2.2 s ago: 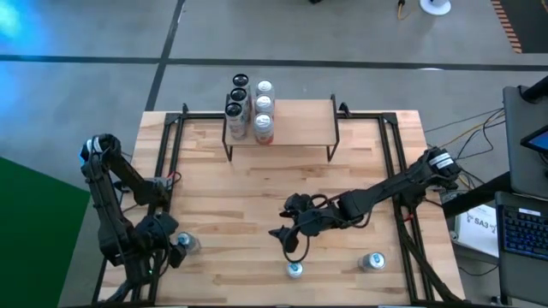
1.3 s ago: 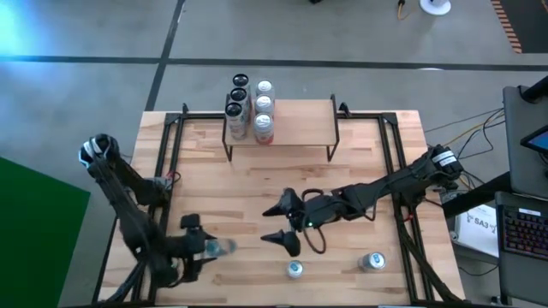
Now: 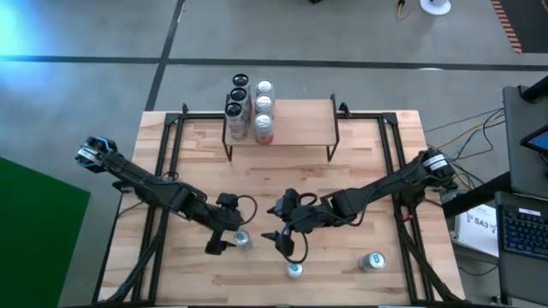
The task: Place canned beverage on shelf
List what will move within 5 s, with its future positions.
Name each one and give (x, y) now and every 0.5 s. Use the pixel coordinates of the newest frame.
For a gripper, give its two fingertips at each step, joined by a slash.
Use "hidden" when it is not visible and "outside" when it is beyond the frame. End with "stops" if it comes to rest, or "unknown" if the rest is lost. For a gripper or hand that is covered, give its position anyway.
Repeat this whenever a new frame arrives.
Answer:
slim blue and silver can: (243, 240) (242, 239) (243, 240) (246, 237) (261, 214) (281, 148) (292, 100) (288, 97) stops
robot's left gripper: (243, 223)/(236, 247) (229, 211)/(226, 233) (221, 200)/(225, 220) (214, 205)/(219, 224) (212, 200)/(218, 219) (216, 195)/(224, 213) (216, 197)/(226, 213) (215, 197)/(226, 212) (214, 195)/(224, 208) (214, 194)/(224, 207) (214, 189)/(224, 204)
robot's right gripper: (262, 235)/(267, 213) (244, 245)/(244, 223) (242, 250)/(237, 229) (243, 247)/(239, 234) (253, 227)/(252, 213) (282, 143)/(287, 129) (286, 90)/(293, 81) (283, 91)/(289, 83) (283, 93)/(289, 83) (283, 86)/(291, 74) (301, 95)/(308, 84)

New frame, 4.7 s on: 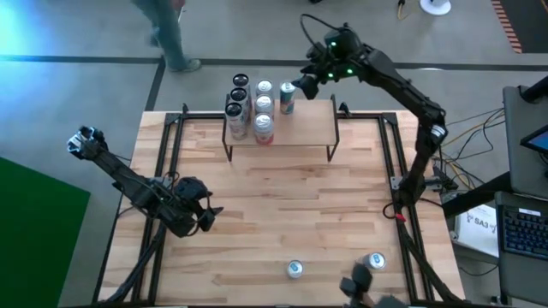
slim blue and silver can: (295, 269) (295, 269) (295, 269) (295, 269) (295, 269) (295, 269) (295, 269) (290, 257) (281, 230) (272, 212) (263, 209)
robot's left gripper: (213, 195)/(223, 208) (216, 189)/(225, 204) (221, 194)/(228, 210) (232, 198)/(237, 216) (243, 208)/(246, 228) (244, 213)/(245, 233) (243, 217)/(244, 237) (243, 215)/(244, 235) (238, 204)/(242, 225) (242, 204)/(248, 224) (252, 204)/(261, 226)
robot's right gripper: (292, 83)/(299, 72) (301, 113)/(307, 101) (298, 156)/(305, 144) (296, 191)/(302, 178) (288, 242)/(290, 226) (295, 277)/(292, 256) (295, 282)/(291, 258) (287, 268)/(286, 253) (274, 235)/(279, 223) (265, 205)/(273, 198) (256, 204)/(264, 198)

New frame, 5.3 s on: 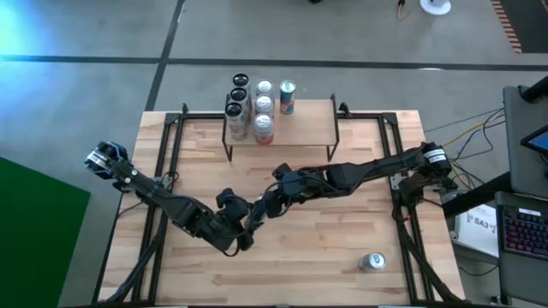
slim blue and silver can: (259, 210) (262, 210) (277, 217) (284, 214) (284, 217) (285, 219) (289, 208) (293, 197) (296, 187) (292, 158) (288, 130)
robot's left gripper: (256, 206)/(264, 223) (259, 203)/(265, 217) (275, 214)/(277, 230) (285, 211)/(285, 227) (286, 219)/(282, 235) (288, 214)/(284, 230) (288, 214)/(284, 230) (289, 205)/(286, 223) (283, 187)/(284, 207) (254, 161)/(260, 177) (236, 143)/(242, 157)
robot's right gripper: (257, 202)/(265, 196) (259, 201)/(267, 193) (285, 199)/(287, 182) (283, 222)/(285, 200) (282, 227)/(283, 206) (282, 226)/(283, 205) (283, 220)/(284, 204) (286, 217)/(288, 202) (292, 188)/(297, 175) (292, 143)/(299, 132) (285, 116)/(292, 108)

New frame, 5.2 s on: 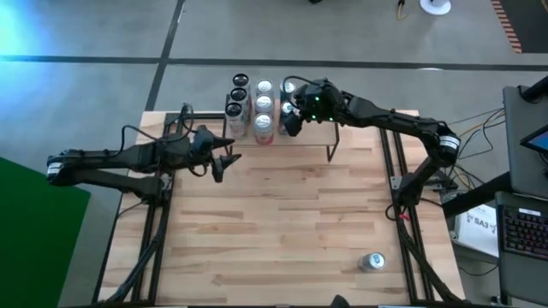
robot's left gripper: (235, 142)/(241, 155) (235, 141)/(241, 153) (234, 143)/(240, 156) (234, 144)/(240, 156) (238, 140)/(245, 153) (244, 145)/(251, 157) (245, 147)/(252, 158) stops
robot's right gripper: (281, 114)/(289, 106) (280, 109)/(288, 100) (280, 108)/(289, 98) (287, 110)/(298, 99) (314, 130)/(328, 119) (329, 183)/(344, 170) (351, 238)/(366, 224) (378, 269)/(390, 251) (379, 268)/(389, 251) (374, 274)/(384, 256) (377, 262)/(389, 246)

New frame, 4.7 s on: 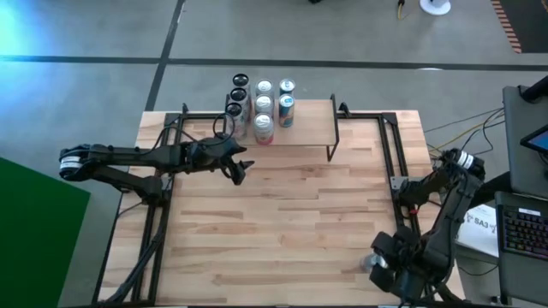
slim blue and silver can: (373, 262) (373, 262) (373, 262) (373, 262) (373, 261) (369, 244) (330, 187) (310, 158) (290, 133) (286, 129) (284, 128)
robot's left gripper: (247, 150)/(254, 161) (247, 150)/(254, 161) (246, 151)/(253, 162) (246, 151)/(253, 162) (246, 151)/(253, 163) (246, 151)/(253, 163) (238, 148)/(246, 160) (228, 147)/(236, 157) stops
robot's right gripper: (376, 267)/(387, 250) (378, 264)/(391, 245) (378, 273)/(390, 252) (374, 269)/(385, 252) (375, 267)/(383, 255) (369, 250)/(376, 239) (333, 191)/(340, 180) (304, 149)/(310, 138) (293, 136)/(298, 126) (290, 131)/(296, 121) (289, 133)/(297, 120)

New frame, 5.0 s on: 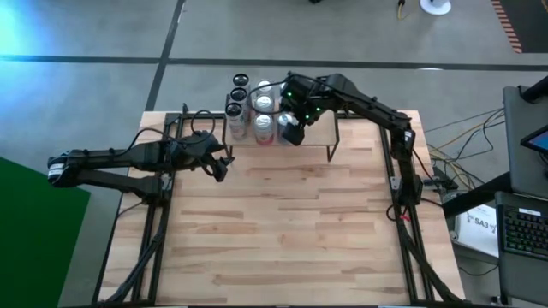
robot's left gripper: (226, 147)/(234, 158) (226, 148)/(234, 158) (223, 161)/(231, 170) (225, 159)/(232, 169) (225, 158)/(232, 168) (225, 158)/(232, 168) (224, 158)/(231, 168) (225, 151)/(229, 160) (221, 162)/(221, 163) (216, 167)/(216, 167) (211, 172)/(211, 172)
robot's right gripper: (289, 133)/(297, 120) (292, 127)/(301, 115) (296, 140)/(306, 130) (278, 154)/(288, 149) (274, 148)/(285, 143) (280, 141)/(292, 136) (289, 138)/(301, 135) (282, 153)/(288, 147) (296, 175)/(296, 175) (319, 178)/(319, 178) (335, 181)/(335, 181)

